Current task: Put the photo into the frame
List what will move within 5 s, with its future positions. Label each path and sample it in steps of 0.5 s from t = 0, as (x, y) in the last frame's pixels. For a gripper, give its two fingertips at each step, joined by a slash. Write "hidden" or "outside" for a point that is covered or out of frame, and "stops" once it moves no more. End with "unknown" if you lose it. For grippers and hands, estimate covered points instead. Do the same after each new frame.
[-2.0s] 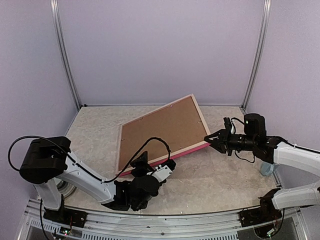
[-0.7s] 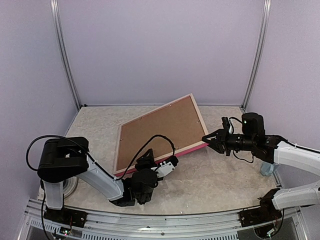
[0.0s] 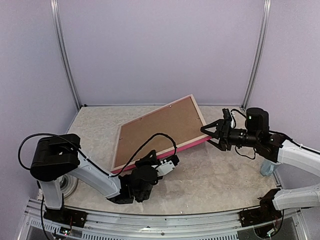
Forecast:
pink picture frame with photo: (158, 131) (158, 120) (158, 113) (163, 110) (166, 108) (167, 109) (166, 110) (165, 110) (162, 110) (160, 110) (157, 110)
robot's left gripper: (154, 151)/(156, 155) (150, 139)/(153, 143) (146, 130)/(151, 133) (147, 126)/(152, 129) (146, 125)/(151, 128) (145, 124)/(149, 126) (143, 122)/(147, 125) (140, 121)/(144, 123) (136, 118)/(140, 119) (135, 117)/(139, 118) (132, 114)/(136, 115)
robot's right gripper: (201, 129)/(206, 138) (202, 116)/(205, 123) (202, 112)/(206, 117) (202, 116)/(211, 116) (197, 127)/(206, 123) (193, 125)/(199, 121) (190, 122)/(193, 118) (187, 122)/(189, 118) (188, 120)/(186, 117) (185, 117)/(183, 116) (186, 113)/(182, 113)

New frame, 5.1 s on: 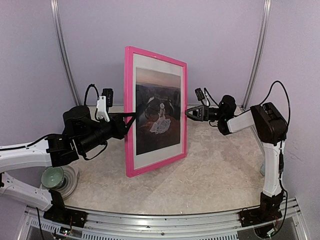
pink picture frame with photo: (157, 110) (155, 110) (157, 118) (161, 129) (163, 138) (166, 145) (168, 149) (168, 151) (167, 149) (167, 152) (167, 152)
robot's left gripper: (131, 114)/(135, 114) (126, 107)/(129, 107) (128, 114)/(130, 113) (130, 124)/(132, 123) (129, 136)/(133, 134) (131, 142)/(136, 140) (132, 146)/(138, 143) (134, 147)/(141, 144) (135, 144)/(143, 141) (125, 139)/(138, 134) (104, 123)/(120, 115)
robot's right gripper: (186, 113)/(182, 113) (187, 111)/(184, 113) (189, 119)/(189, 123) (191, 131)/(193, 135) (193, 137)/(196, 142) (195, 139)/(199, 144) (195, 143)/(201, 148) (195, 144)/(202, 148) (196, 145)/(202, 150) (197, 144)/(205, 149) (213, 118)/(226, 119)

